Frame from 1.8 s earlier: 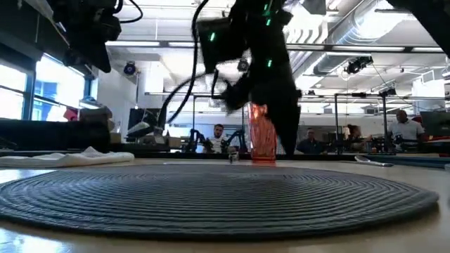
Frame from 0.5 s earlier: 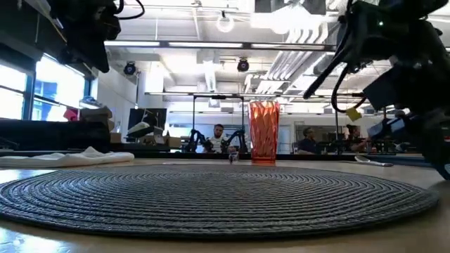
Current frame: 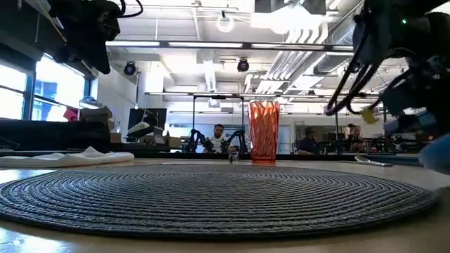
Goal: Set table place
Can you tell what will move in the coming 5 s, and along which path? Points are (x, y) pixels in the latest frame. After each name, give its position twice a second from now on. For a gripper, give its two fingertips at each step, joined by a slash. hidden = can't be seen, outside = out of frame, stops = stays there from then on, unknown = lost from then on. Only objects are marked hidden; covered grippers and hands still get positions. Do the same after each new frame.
round dark woven placemat: (211, 197) (211, 197) (211, 197) (211, 197) (205, 196) (199, 195) (199, 195) (199, 195) (208, 195) (250, 196) (259, 196)
blue plate: (447, 155) (446, 134) (444, 176) (440, 175) (383, 168) (306, 160) (212, 158) (200, 164) (206, 169) (240, 170) (247, 170)
left gripper: (105, 74)/(110, 72) (114, 71)/(118, 69) (114, 71)/(118, 69) (114, 71)/(118, 69) (114, 70)/(118, 68) (113, 68)/(117, 66) (111, 65)/(116, 63) (109, 64)/(114, 62) (105, 73)/(109, 72) (87, 111)/(91, 110) (80, 141)/(85, 141)
right gripper: (443, 156)/(449, 146) (442, 125)/(449, 118) (409, 151)/(437, 148) (386, 169)/(415, 163) (348, 142)/(368, 138) (306, 115)/(319, 114) (278, 136)/(297, 140) (279, 146)/(294, 148) (316, 159)/(325, 159) (350, 162)/(358, 162) (343, 121)/(348, 124)

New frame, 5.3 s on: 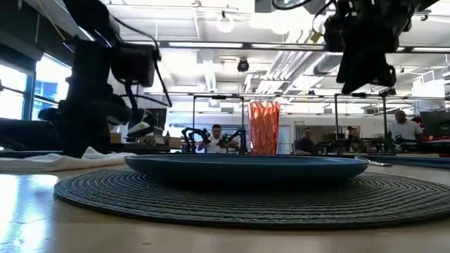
white cloth napkin: (61, 161) (53, 167) stops
silver fork: hidden hidden hidden hidden hidden hidden hidden (204, 148) (145, 100) (83, 118) (54, 141)
red translucent tumbler: (264, 132) (264, 132) (264, 132) (264, 132) (264, 132) (264, 132) (264, 132) (276, 132) (280, 131) stops
left gripper: (72, 159)/(78, 159) (46, 167)/(54, 166) (57, 162)/(65, 161) (87, 158)/(95, 156) (144, 155)/(153, 150) (202, 152)/(212, 144) (226, 157)/(237, 153) (196, 149)/(201, 148) (122, 94)/(125, 93) (45, 105)/(48, 102) (3, 131)/(7, 127)
right gripper: (338, 82)/(345, 94) (337, 74)/(342, 84) (335, 76)/(340, 86) (333, 77)/(338, 87) (331, 77)/(336, 87) (329, 77)/(335, 87) (326, 74)/(334, 84) (325, 71)/(331, 81) (326, 73)/(329, 82) stops

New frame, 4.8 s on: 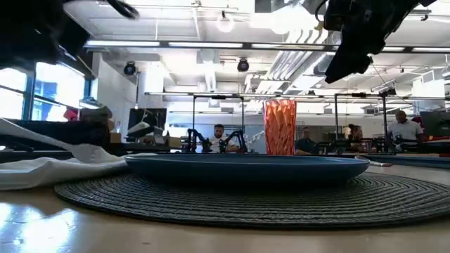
round dark woven placemat: (259, 196) (259, 196) (259, 196) (259, 196) (259, 196) (259, 196) (259, 196) (259, 196) (255, 197) (245, 201) (235, 204)
blue plate: (247, 170) (247, 170) (247, 170) (247, 170) (247, 170) (247, 170) (247, 170) (247, 170) (244, 170) (237, 171) (230, 171)
silver fork: (46, 140) (65, 143) (74, 149) (84, 155) (91, 160) (91, 160) (91, 160) (91, 160) (90, 160) (87, 160) (85, 160)
silver table knife: (371, 164) (371, 164) (371, 164) (371, 164) (371, 164) (371, 164) (380, 166) (397, 171) (401, 175) (402, 177) (403, 179)
red translucent tumbler: (280, 131) (280, 131) (280, 131) (280, 131) (280, 131) (280, 131) (275, 131) (265, 131) stops
left gripper: (0, 122)/(3, 119) (8, 143)/(14, 138) (58, 111)/(65, 107) (107, 79)/(116, 75) (145, 50)/(155, 45) (137, 30)/(146, 24) (135, 14)/(141, 8) (138, 10)/(143, 4) (141, 11)/(146, 6) stops
right gripper: (326, 74)/(328, 83) (328, 74)/(329, 83) (338, 98)/(342, 103) (348, 121)/(356, 124) (356, 144)/(367, 144) (360, 161)/(370, 162) (373, 165)/(380, 166) (378, 163)/(384, 163) (372, 155)/(379, 155) (388, 160)/(397, 161) (404, 165)/(414, 167)

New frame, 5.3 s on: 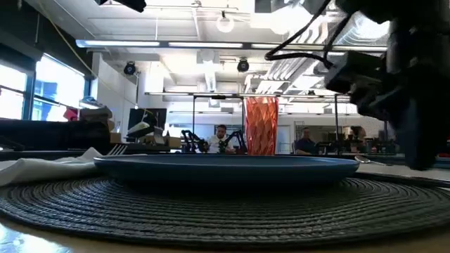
left gripper: (141, 13)/(146, 6) (141, 12)/(146, 6) (141, 12)/(146, 6) (141, 12)/(146, 6) (141, 12)/(146, 6) (141, 12)/(146, 6) (141, 12)/(146, 6) (142, 14)/(147, 9) (145, 20)/(151, 15) (152, 30)/(158, 25) (154, 35)/(160, 30)
right gripper: (413, 169)/(424, 170) (395, 170)/(405, 171) (376, 171)/(385, 172) (363, 172)/(372, 173) (373, 173)/(382, 174) (375, 171)/(385, 172) (369, 145)/(377, 146) (367, 121)/(375, 122) (369, 144)/(384, 143) (363, 148)/(378, 148) (346, 146)/(359, 145)

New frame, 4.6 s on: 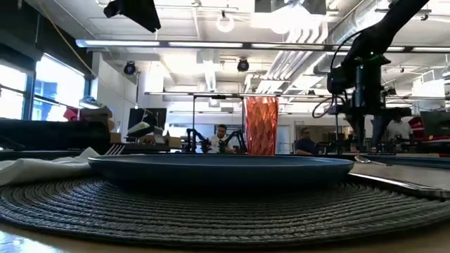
silver spoon: (369, 161) (369, 161) (369, 161) (369, 161) (368, 161) (365, 162) (362, 163) (363, 164) (369, 159) (376, 152) (384, 145)
left gripper: (153, 32)/(160, 28) (154, 35)/(160, 31) (160, 31)/(166, 27) (163, 28)/(169, 23) (165, 27)/(171, 21) (165, 26)/(171, 20) (165, 25)/(172, 19) (166, 24)/(172, 17) stops
right gripper: (361, 147)/(375, 147) (342, 146)/(355, 145) (351, 150)/(366, 148) (361, 159)/(371, 157) (367, 161)/(375, 159) (370, 158)/(378, 157) (373, 155)/(380, 155) (363, 164)/(382, 165) (367, 161)/(383, 161) (374, 155)/(386, 155) (382, 149)/(388, 149)

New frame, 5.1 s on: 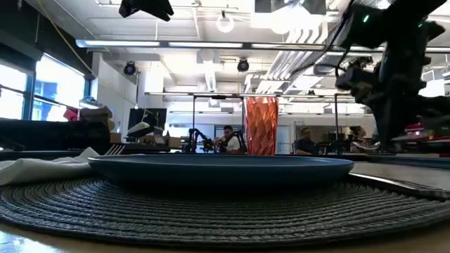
silver spoon: (385, 144) (366, 149) (357, 157) (357, 162) (359, 168) (365, 175) stops
red translucent tumbler: (262, 131) (262, 131) (262, 131) (262, 131) (262, 131) (262, 131) (262, 131) (264, 130) (300, 113) (321, 111) (326, 119)
left gripper: (168, 21)/(173, 14) (163, 11)/(167, 3) (159, 6)/(162, 2) stops
right gripper: (383, 148)/(388, 148) (359, 153)/(365, 153) (349, 161)/(359, 163) (352, 166)/(361, 168) (328, 143)/(337, 147) (263, 78)/(274, 87) (246, 79)/(258, 89) (255, 103)/(261, 106) (289, 87)/(293, 88) (307, 83)/(312, 83) (310, 91)/(316, 91)

